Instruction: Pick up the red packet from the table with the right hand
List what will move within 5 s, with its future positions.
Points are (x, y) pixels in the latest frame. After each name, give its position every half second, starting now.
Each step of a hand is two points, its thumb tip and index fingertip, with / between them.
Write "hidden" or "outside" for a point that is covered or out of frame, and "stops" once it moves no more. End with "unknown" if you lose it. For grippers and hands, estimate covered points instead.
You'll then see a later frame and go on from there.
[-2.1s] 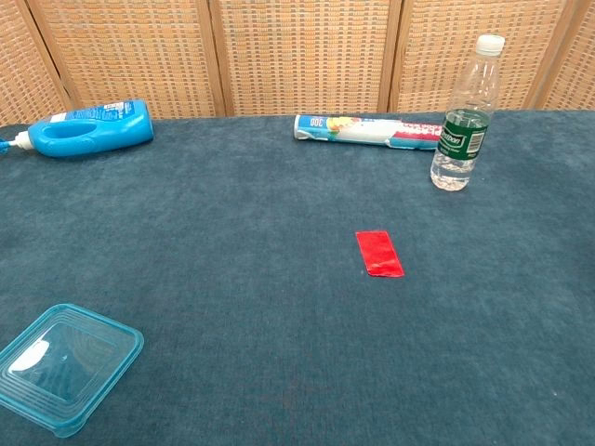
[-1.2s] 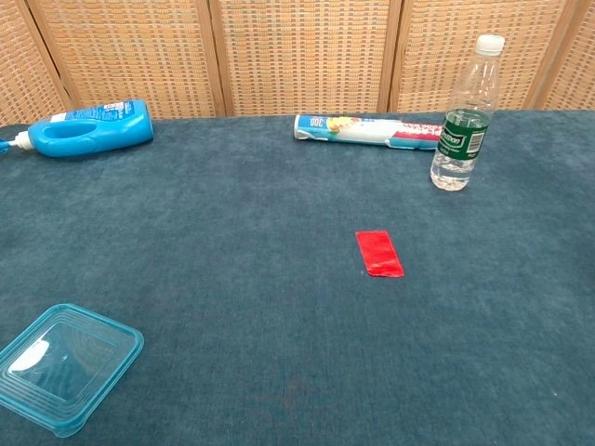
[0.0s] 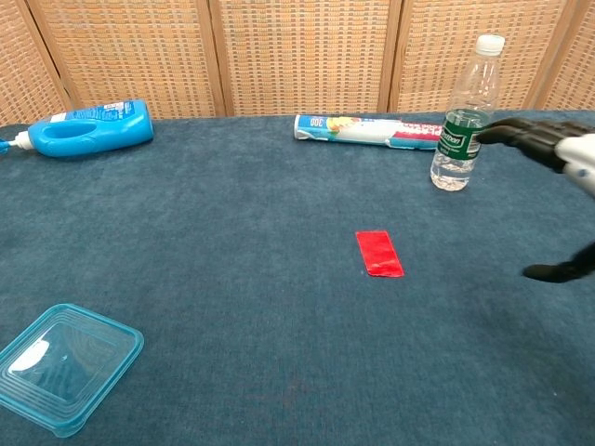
silver and black robot hand: (525, 271)/(477, 138) (439, 274)/(405, 160) (407, 279)/(379, 181) (393, 286)/(367, 194) (388, 282)/(365, 193) (385, 277)/(365, 191) (381, 256)/(365, 177) (385, 237)/(369, 164) (388, 264)/(369, 189) (379, 277)/(362, 202) (381, 279)/(366, 204)

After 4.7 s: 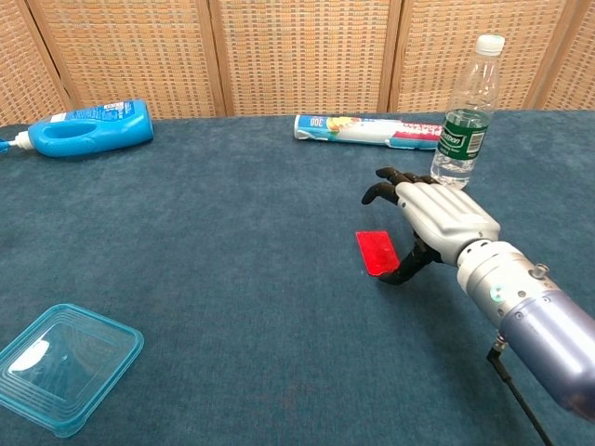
red packet: (379, 254) (379, 254) (378, 252) (377, 250) (377, 247) (377, 245) (377, 245) (377, 245) (376, 244) (374, 239) (372, 230)
silver and black robot hand: (379, 277)/(363, 202) (382, 280)/(367, 206) (380, 277)/(370, 204) (382, 268)/(379, 221) (384, 260)/(385, 235) (386, 257)/(387, 244) (386, 257)/(388, 246) (386, 256)/(390, 248) (388, 255)/(391, 249) (384, 243)/(387, 237) (376, 225)/(379, 218)

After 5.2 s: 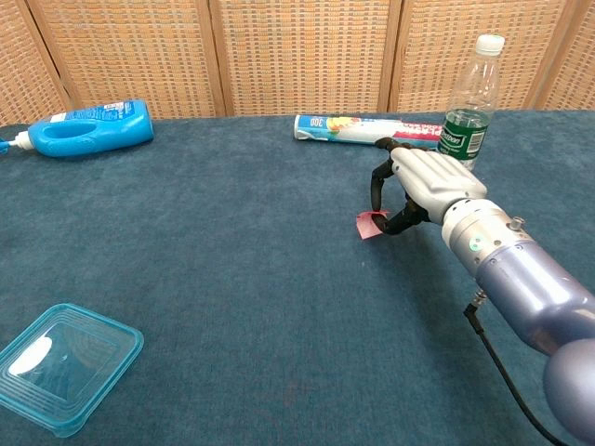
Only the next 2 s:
red packet: (371, 224) (371, 210) (349, 194) (321, 199) (301, 194)
silver and black robot hand: (374, 216)/(376, 210) (373, 198)/(375, 192) (355, 185)/(357, 178) (331, 188)/(334, 181) (313, 182)/(317, 175)

